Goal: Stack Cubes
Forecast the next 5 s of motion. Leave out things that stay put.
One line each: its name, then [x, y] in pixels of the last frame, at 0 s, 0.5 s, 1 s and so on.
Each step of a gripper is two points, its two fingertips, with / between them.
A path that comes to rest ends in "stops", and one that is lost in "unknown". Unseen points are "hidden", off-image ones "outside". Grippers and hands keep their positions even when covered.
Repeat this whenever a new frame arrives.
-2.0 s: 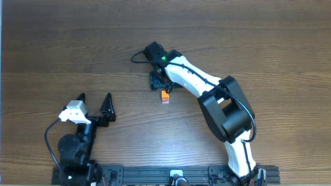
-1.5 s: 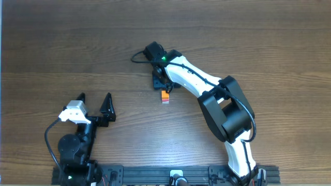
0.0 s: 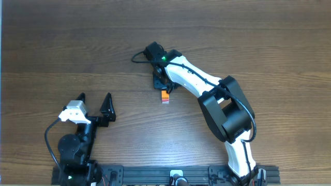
robot's right gripper: [165, 86]/[169, 85] [164, 80]/[169, 80] [165, 74]/[170, 73] [160, 80]/[165, 78] [166, 91]/[171, 90] [163, 92]/[168, 91] stops

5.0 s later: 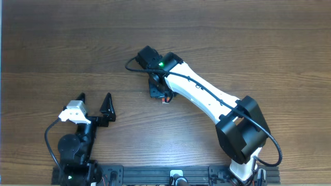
robot's right gripper: [162, 93]/[167, 93] [162, 93]/[167, 93] [162, 94]/[168, 93] [162, 95]/[170, 94] [160, 95]/[171, 93] [159, 97]/[176, 94] [150, 77]/[171, 73] [156, 66]/[175, 63] [156, 68]/[173, 66] [157, 72]/[174, 70] [159, 72]/[173, 70]

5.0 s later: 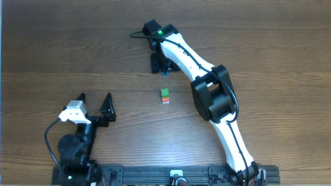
robot's right gripper: [159, 72]/[173, 70] [162, 71]/[170, 70] [164, 71]/[169, 71] [165, 72]/[169, 72] [165, 70]/[169, 69] [168, 64]/[173, 64] [165, 78]/[170, 77] [167, 90]/[172, 89] [164, 90]/[169, 89] stops

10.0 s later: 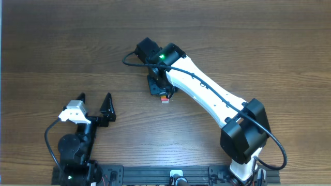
robot's right gripper: [162, 91]/[167, 90] [162, 91]/[166, 89] [162, 90]/[166, 89] [162, 90]/[167, 89] [162, 90]/[167, 89] [162, 90]/[167, 89] [162, 90]/[167, 89] [158, 92]/[170, 89] [151, 92]/[175, 86] [153, 79]/[180, 69] [200, 76]/[232, 71]

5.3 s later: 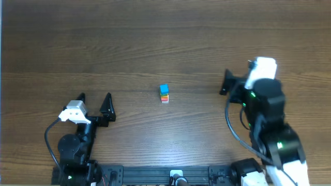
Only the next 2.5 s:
robot's right gripper: [227, 71]/[257, 73] [229, 86]/[257, 87] [229, 92]/[256, 93] [235, 92]/[262, 96] stops

